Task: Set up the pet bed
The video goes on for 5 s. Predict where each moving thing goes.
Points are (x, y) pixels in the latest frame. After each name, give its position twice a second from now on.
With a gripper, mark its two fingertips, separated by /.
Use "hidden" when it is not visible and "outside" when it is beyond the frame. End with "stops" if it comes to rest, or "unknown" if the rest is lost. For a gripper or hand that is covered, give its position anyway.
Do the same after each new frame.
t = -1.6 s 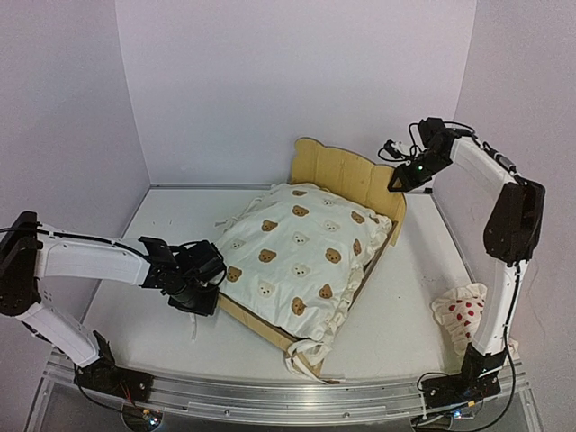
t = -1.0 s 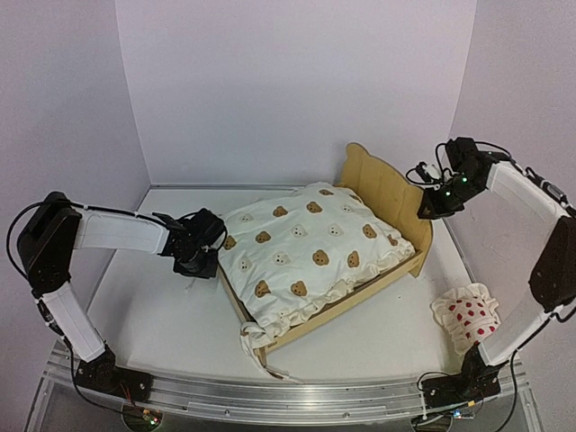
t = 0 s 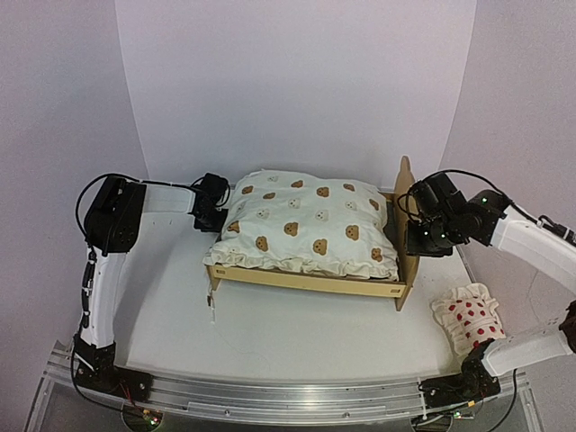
wooden pet bed frame: (322, 245) (326, 246) (329, 247) (344, 250) stops
bear-print cushion with ties: (304, 225) (306, 226) (308, 228) (321, 236) (325, 238) (325, 238) (333, 236) (339, 235) (340, 232) stops
robot's left gripper: (216, 228)/(226, 229) (198, 216)/(218, 217) (201, 259)/(217, 261) (217, 272)/(233, 276) (230, 251)/(247, 261) (247, 276)/(256, 284) (279, 242)/(279, 243) (298, 232)/(299, 232) (283, 214)/(283, 214) (281, 207)/(282, 207) (283, 209)/(283, 209)
robot's right gripper: (404, 245)/(417, 246) (406, 213)/(438, 214) (383, 215)/(413, 215) (390, 211)/(420, 211) (327, 245)/(356, 242) (323, 249)/(353, 246) (314, 257)/(342, 257) (280, 259)/(304, 261) (280, 255)/(306, 254) (279, 251)/(304, 236) (273, 233)/(304, 209)

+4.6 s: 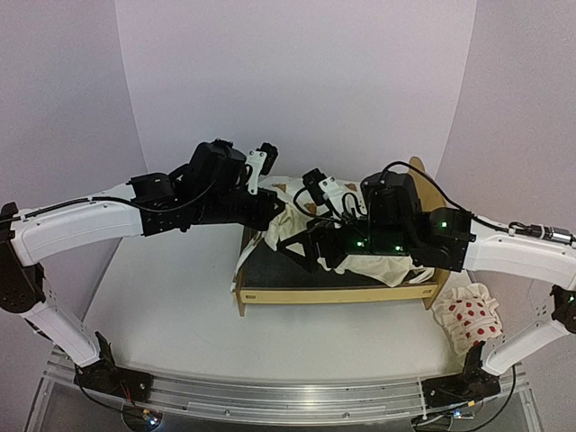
bear-print cushion with ties: (341, 229) (342, 230) (343, 231) (347, 231) (350, 232) stops
robot's left gripper: (282, 208)/(282, 208) (282, 209)/(283, 209) (279, 208)/(285, 210) (246, 209)/(266, 216) (257, 250)/(275, 263) (270, 257)/(273, 260) (282, 263)/(282, 263) (289, 258)/(305, 273) (274, 268)/(285, 279) (269, 260)/(282, 273) (276, 270)/(276, 270)
robot's right gripper: (280, 246)/(308, 227) (270, 236)/(297, 214) (287, 219)/(289, 217) (321, 210)/(322, 209) (328, 207)/(329, 206) (328, 209)/(329, 209) (330, 209)/(330, 208) (328, 213)/(328, 212) stops

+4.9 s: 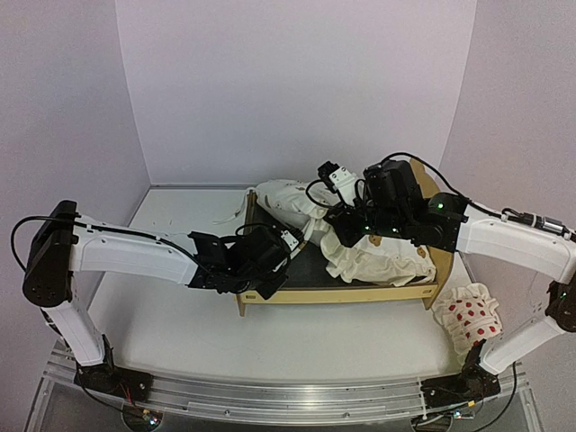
robot's left gripper: (272, 266)/(278, 272) (284, 275)/(284, 275) (308, 277)/(308, 277) (326, 313)/(333, 320) (288, 253)/(308, 275) (259, 246)/(273, 267) (274, 253)/(280, 270) (277, 269)/(277, 269) (282, 257)/(282, 257) (296, 253)/(296, 253) (299, 258)/(299, 258)
robot's right gripper: (326, 215)/(327, 214) (326, 213)/(327, 213) (325, 215)/(326, 215) (332, 223)/(333, 223) (335, 226)/(336, 226) stops

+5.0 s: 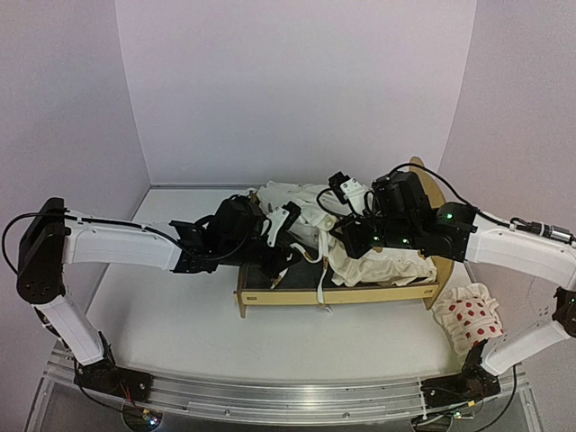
bear-print cushion with ties: (354, 233) (354, 233) (350, 235) (346, 237) (344, 238) (342, 239) (342, 238) stops
robot's left gripper: (299, 258)/(299, 258) (295, 264)/(295, 264) (290, 274)/(290, 274) (281, 277)/(295, 280) (267, 285)/(290, 293) (246, 322)/(266, 332) (248, 315)/(267, 322) (241, 292)/(260, 300) (249, 300)/(266, 308) (250, 293)/(266, 299) (264, 291)/(265, 292)
robot's right gripper: (332, 229)/(333, 229) (332, 229)/(333, 229) (329, 233)/(330, 232) (325, 241)/(326, 241) (323, 245)/(323, 244) (320, 246)/(321, 245) (320, 246)/(321, 246) (318, 247)/(318, 247) stops

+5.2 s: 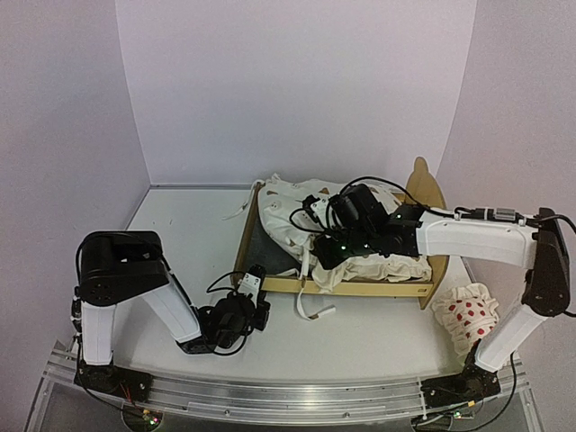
bear-print cushion with ties: (340, 234) (338, 233) (336, 234) (336, 234) (336, 234) (334, 234) (332, 234) (330, 234) (326, 232) (326, 234) (331, 241)
robot's left gripper: (265, 293)/(265, 293) (261, 306)/(261, 306) (247, 309)/(260, 317) (259, 298)/(275, 305) (261, 292)/(273, 296) (266, 293)/(266, 293) (250, 308)/(250, 308) (229, 312)/(229, 312) (204, 303)/(204, 303) (231, 279)/(231, 279) (249, 250)/(249, 250)
robot's right gripper: (314, 250)/(315, 249) (308, 244)/(308, 244) (303, 245)/(303, 244) (303, 246)/(304, 246) (303, 247)/(304, 247) (303, 247)/(304, 247) (298, 248)/(299, 248) (279, 243)/(280, 243) (268, 247)/(277, 244) (265, 258)/(288, 248) (314, 274)/(319, 272)

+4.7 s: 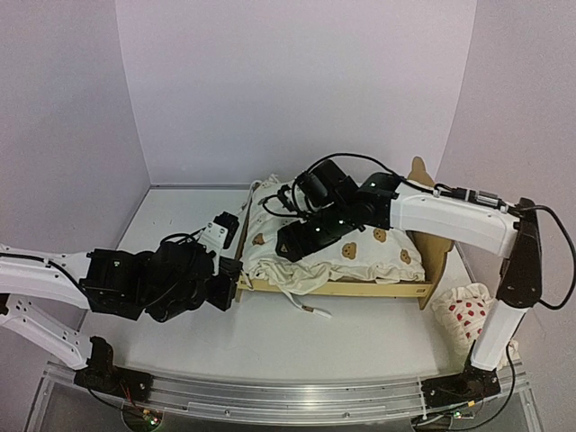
wooden pet bed frame: (345, 245) (356, 254) (356, 254) (350, 247) (343, 240) (338, 235) stops
bear-print cushion with ties: (326, 235) (336, 247) (336, 247) (331, 239) (325, 229) (321, 221) stops
robot's left gripper: (240, 266)/(240, 266) (251, 252)/(251, 252) (257, 277)/(257, 277) (247, 290)/(247, 290) (231, 272)/(231, 272) (221, 265)/(221, 265) (223, 223)/(223, 223) (221, 283)/(240, 290) (233, 285)/(249, 287) (237, 279)/(246, 279) (239, 287)/(239, 287)
robot's right gripper: (279, 252)/(303, 242) (321, 288)/(322, 287) (328, 279)/(341, 274) (339, 313)/(342, 312) (306, 285)/(307, 284) (300, 274)/(303, 273) (298, 275)/(303, 273) (308, 276)/(318, 272) (325, 287)/(336, 282) (326, 290)/(337, 286) (316, 288)/(326, 284)

